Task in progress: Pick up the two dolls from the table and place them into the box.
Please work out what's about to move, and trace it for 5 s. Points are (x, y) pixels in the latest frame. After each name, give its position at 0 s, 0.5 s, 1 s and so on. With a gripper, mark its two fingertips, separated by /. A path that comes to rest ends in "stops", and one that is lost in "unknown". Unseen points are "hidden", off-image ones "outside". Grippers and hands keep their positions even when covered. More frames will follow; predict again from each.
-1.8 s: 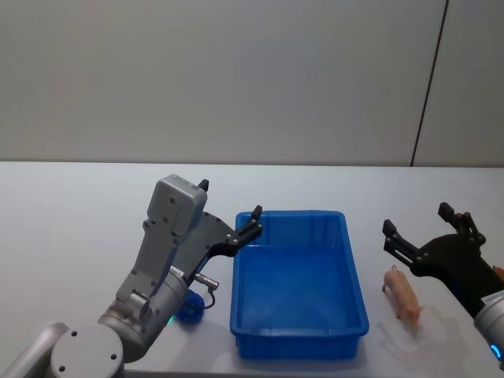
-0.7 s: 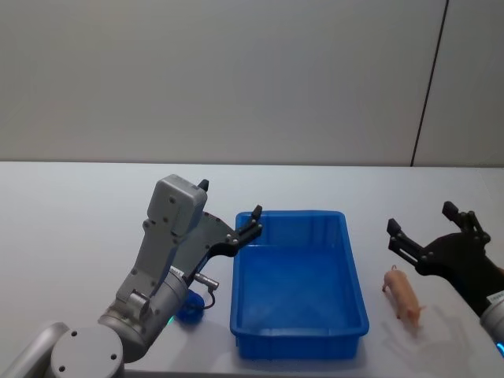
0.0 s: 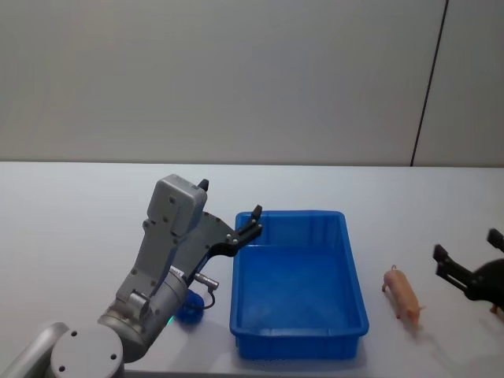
brown toy animal: (502, 287) (502, 287) (502, 287) (502, 287) (498, 285) (494, 282) (465, 262) (418, 229) (357, 227) (317, 279) (310, 309)
robot's right gripper: (436, 250)/(487, 234) (480, 273)/outside (499, 279)/outside (491, 285)/outside (480, 289)/outside (484, 284)/outside (470, 253)/(489, 248) (419, 221)/(437, 213) (347, 215)/(362, 206) (290, 234)/(316, 217) (291, 246)/(329, 221)

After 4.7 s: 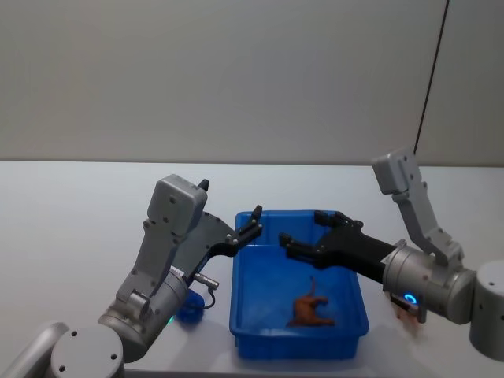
pink toy pig: (402, 295) (402, 295) (402, 295) (402, 295) (402, 295) (402, 295) (397, 281) (389, 263) (382, 245) (333, 275) (323, 293)
robot's right gripper: (281, 239)/(314, 218) (307, 254)/(346, 229) (348, 272)/(391, 249) (375, 280)/(419, 260) (388, 294)/(432, 277) (384, 304)/(424, 288) (391, 304)/(414, 296) (397, 291)/(413, 285) (382, 257)/(398, 249) (334, 255)/(352, 244) (310, 260)/(345, 237)

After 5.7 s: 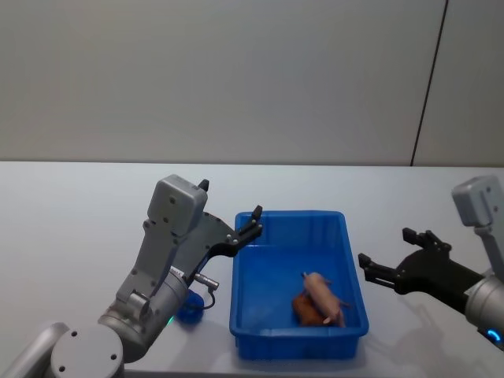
round blue toy: (188, 306) (188, 306) (188, 306) (188, 306) (188, 306) (188, 306) (188, 306) (188, 306) (202, 277) (215, 247) (228, 217)
robot's left gripper: (210, 197)/(258, 222) (199, 210)/(245, 237) (164, 230)/(209, 256) (162, 249)/(204, 273) (157, 265)/(199, 287) (158, 280)/(198, 303) (168, 291)/(207, 315) (179, 298)/(211, 320) (187, 302)/(202, 313) (194, 264)/(204, 271) (231, 217)/(240, 224)
robot's right gripper: (361, 260)/(403, 235) (377, 264)/(419, 239) (382, 265)/(424, 240) stops

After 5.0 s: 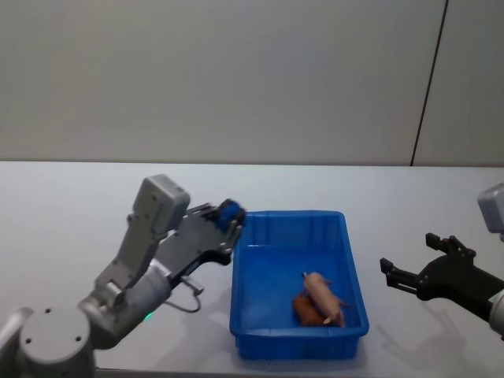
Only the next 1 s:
round blue toy: (228, 217) (246, 266) (260, 306)
robot's left gripper: (231, 217)/(240, 224) (277, 206)/(298, 222) (276, 207)/(314, 239)

